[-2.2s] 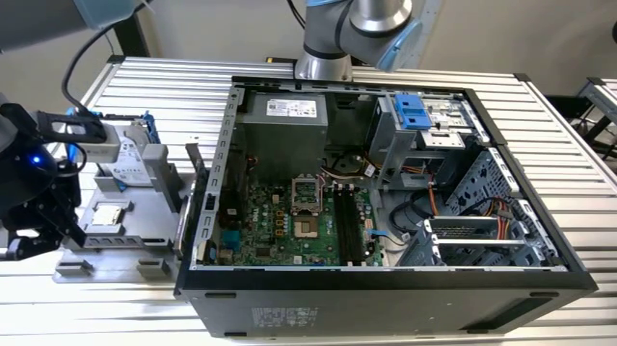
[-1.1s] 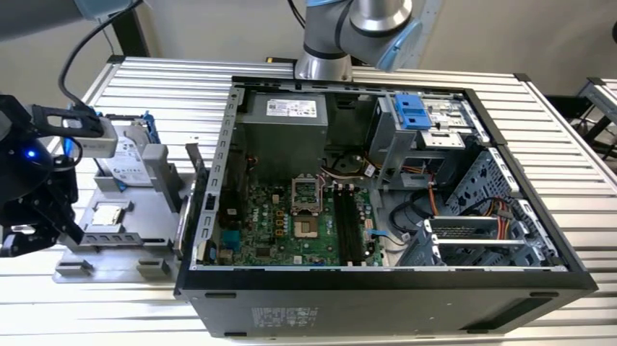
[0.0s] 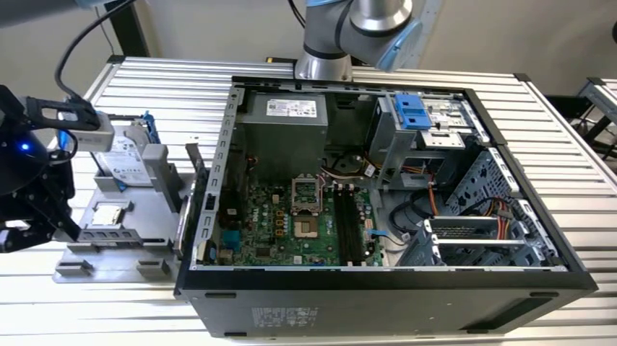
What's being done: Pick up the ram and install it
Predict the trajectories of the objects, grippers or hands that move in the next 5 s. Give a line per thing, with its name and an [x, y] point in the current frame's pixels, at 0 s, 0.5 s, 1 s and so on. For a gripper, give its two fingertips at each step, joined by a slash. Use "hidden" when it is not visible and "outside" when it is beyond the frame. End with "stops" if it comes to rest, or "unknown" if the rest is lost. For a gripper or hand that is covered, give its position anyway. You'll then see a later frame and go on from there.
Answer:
RAM stick: [92, 235] [91, 234] [90, 232] [89, 230] [87, 228] [86, 227] [85, 225] [84, 224] [82, 221] [80, 218] [76, 214]
gripper: [68, 236]/[68, 236] [66, 235]/[66, 235] [65, 233]/[65, 233] [63, 232]/[63, 232] [61, 230]/[61, 230] [59, 228]/[59, 228] [58, 226]/[58, 226] [56, 225]/[56, 225] [54, 223]/[54, 223] [51, 220]/[51, 220] [47, 216]/[47, 216]

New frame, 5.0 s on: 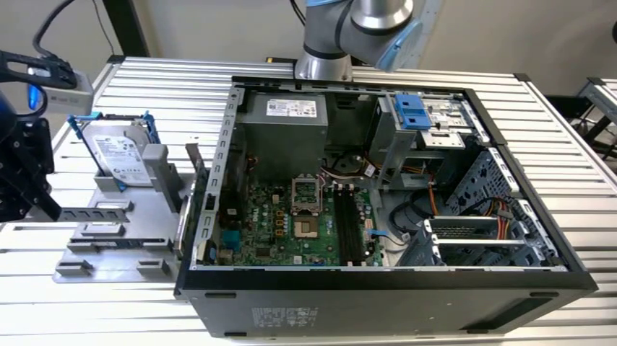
RAM stick: [76, 214] [73, 210] [68, 206] [64, 200] [58, 195] [53, 188] [48, 183] [46, 181] [50, 181] [58, 181] [66, 181]
gripper: [47, 216]/[47, 216] [43, 212]/[43, 212] [38, 207]/[38, 207] [34, 201]/[34, 201] [28, 196]/[28, 196] [22, 189]/[22, 189] [16, 183]/[16, 183] [14, 181]/[14, 181] [14, 181]/[14, 181] [21, 181]/[21, 181] [36, 181]/[36, 181]

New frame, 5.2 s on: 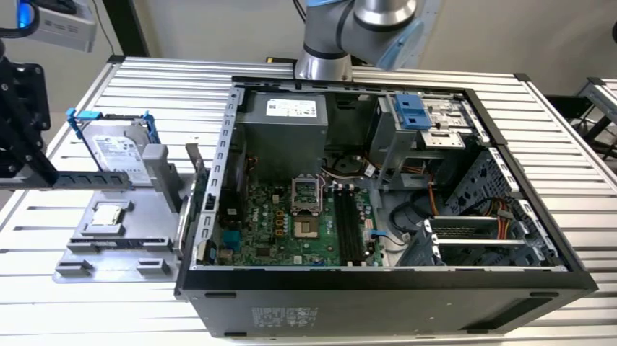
RAM stick: [69, 181] [86, 181] [102, 181] [119, 181] [136, 182] [143, 182] [151, 182] [167, 182] [182, 182] [198, 182] [214, 182]
gripper: [43, 181]/[43, 181] [60, 181]/[60, 181] [78, 181]/[78, 181] [98, 181]/[98, 181] [119, 181]/[119, 181] [131, 181]/[131, 181] [133, 181]/[133, 181] [147, 182]/[147, 182] [166, 182]/[166, 182] [185, 182]/[185, 182] [204, 182]/[204, 182]

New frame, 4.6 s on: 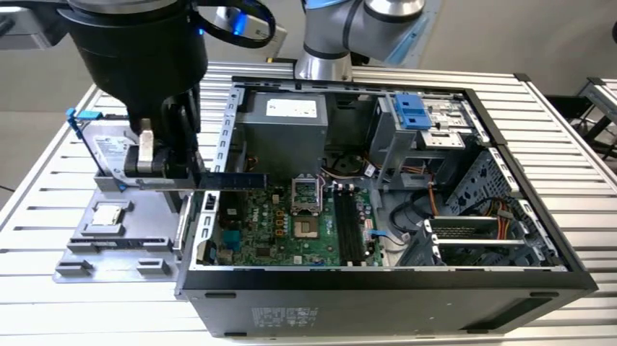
RAM stick: [202, 182] [217, 182] [233, 182] [248, 182] [264, 182] [278, 182] [293, 182] [314, 182] [331, 182] [344, 182] [357, 182]
gripper: [189, 182]/[189, 182] [207, 182]/[207, 182] [223, 182]/[223, 182] [239, 182]/[239, 182] [253, 182]/[253, 182] [266, 182]/[266, 182] [282, 182]/[282, 182] [302, 183]/[302, 183] [323, 183]/[323, 183] [342, 183]/[342, 183] [352, 184]/[352, 184]

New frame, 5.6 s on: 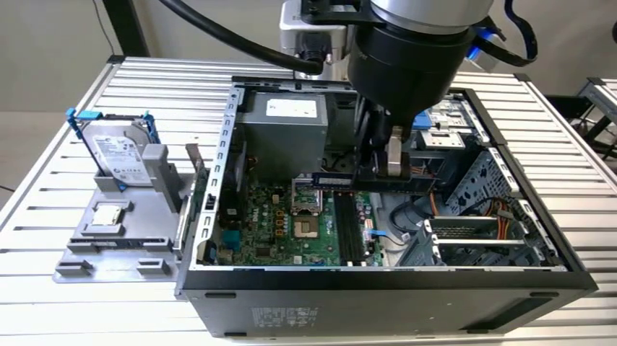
RAM stick: [373, 183] [378, 182] [380, 179] [379, 174] [381, 167] [383, 160] [385, 153] [387, 146] stops
gripper: [360, 184]/[360, 184] [366, 183]/[366, 183] [366, 183]/[366, 183] [366, 176]/[366, 176] [366, 165]/[366, 165] [367, 155]/[367, 155] [371, 148]/[371, 148] [374, 146]/[374, 146] stops

